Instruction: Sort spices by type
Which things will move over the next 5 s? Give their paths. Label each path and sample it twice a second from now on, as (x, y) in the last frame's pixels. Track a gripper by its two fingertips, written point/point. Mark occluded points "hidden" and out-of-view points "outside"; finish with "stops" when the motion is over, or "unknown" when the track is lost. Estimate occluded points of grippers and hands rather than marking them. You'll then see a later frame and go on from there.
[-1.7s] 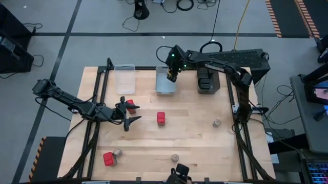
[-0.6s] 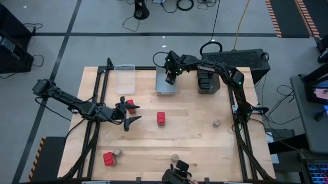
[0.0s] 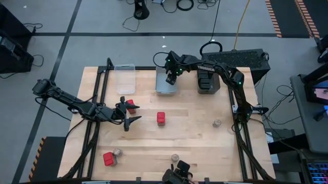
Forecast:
robot's right gripper: (169, 77)/(172, 72) (166, 72)/(169, 67) (163, 89)/(164, 83) (175, 123)/(174, 116) (197, 109)/(199, 103) (212, 118)/(214, 112) (216, 122)/(218, 116) (214, 121)/(218, 116) (215, 124)/(222, 117) (216, 127)/(222, 120) (216, 126)/(221, 121)

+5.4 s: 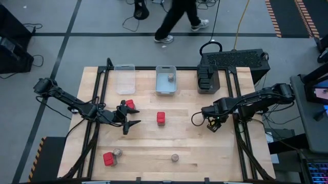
robot's left gripper: (140, 112)/(141, 121) (140, 112)/(141, 121) (140, 112)/(141, 121) (140, 112)/(141, 121) (139, 112)/(141, 121) (139, 112)/(141, 121) (139, 112)/(141, 121) (139, 112)/(141, 121) (140, 120)/(139, 129) (133, 129)/(132, 139) (121, 138)/(122, 147)
robot's right gripper: (217, 126)/(220, 122) (201, 120)/(204, 117) (178, 93)/(180, 89) (169, 80)/(171, 77) (171, 84)/(172, 80) (172, 85)/(174, 80) (172, 85)/(174, 80) (171, 82)/(173, 76) (166, 96)/(167, 89) (159, 125)/(157, 118) (147, 137)/(145, 129)

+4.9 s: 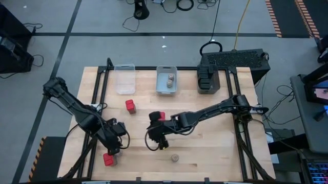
small round spice jar with silver lid: (118, 153) hidden hidden hidden hidden hidden hidden (126, 129) (133, 127) (143, 119) (149, 107)
robot's left gripper: (122, 136)/(123, 145) (120, 145)/(121, 154) (119, 146)/(119, 155) (117, 146)/(118, 156) (117, 148)/(118, 157) (117, 149)/(117, 156) (119, 146)/(119, 152) (120, 131)/(121, 138) (133, 123)/(133, 130) (137, 121)/(137, 128) (140, 112)/(141, 119)
robot's right gripper: (149, 136)/(147, 129) (142, 143)/(139, 135) (139, 139)/(137, 132) (139, 137)/(137, 130) (139, 137)/(137, 130) (139, 137)/(137, 130) (146, 132)/(144, 125) (147, 126)/(146, 119) (146, 129)/(145, 121) (149, 124)/(148, 116) (165, 110)/(166, 103)

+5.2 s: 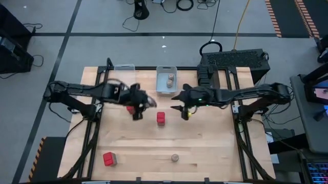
small round spice jar with silver lid: (152, 103) (158, 91) (163, 80) (164, 82) stops
robot's left gripper: (147, 100)/(148, 107) (158, 82)/(159, 88) (158, 80)/(159, 84) (160, 80)/(162, 85) (160, 80)/(162, 86) (160, 80)/(162, 86) (158, 78)/(159, 85) (148, 89)/(149, 97) (148, 114)/(147, 123) (147, 116)/(146, 125) (146, 119)/(145, 128)
robot's right gripper: (170, 107)/(171, 100) (175, 99)/(177, 92) (177, 93)/(180, 87) (174, 94)/(177, 88) (174, 94)/(177, 88) (174, 93)/(177, 88) (173, 98)/(175, 91) (171, 102)/(173, 95) (167, 124)/(166, 117) (167, 149)/(166, 141) (175, 166)/(173, 158)

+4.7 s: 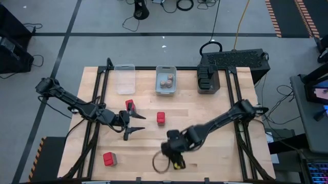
robot's right gripper: (170, 159)/(168, 151) (177, 162)/(175, 155) (176, 160)/(173, 153) (175, 162)/(172, 155) (175, 162)/(172, 155) (175, 161)/(173, 155) (174, 149)/(172, 144) (166, 102)/(166, 96) (161, 72)/(162, 68) (163, 76)/(164, 72) (163, 78)/(164, 74)

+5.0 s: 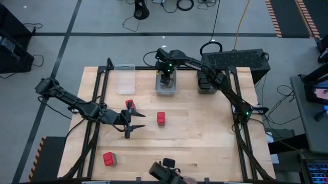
robot's left gripper: (146, 117)/(145, 126) (146, 117)/(145, 126) (146, 117)/(145, 126) (145, 117)/(145, 126) (145, 116)/(145, 125) (142, 115)/(143, 124) (139, 106)/(140, 114) (125, 102)/(131, 106) (131, 102)/(136, 105) (133, 97)/(139, 98) (131, 97)/(140, 98)
robot's right gripper: (163, 78)/(164, 74) (163, 79)/(164, 74) (163, 78)/(164, 73) (162, 72)/(163, 67) (169, 99)/(168, 93) (175, 123)/(171, 116) (176, 121)/(174, 113) (178, 121)/(176, 113) (178, 121)/(176, 113) stops

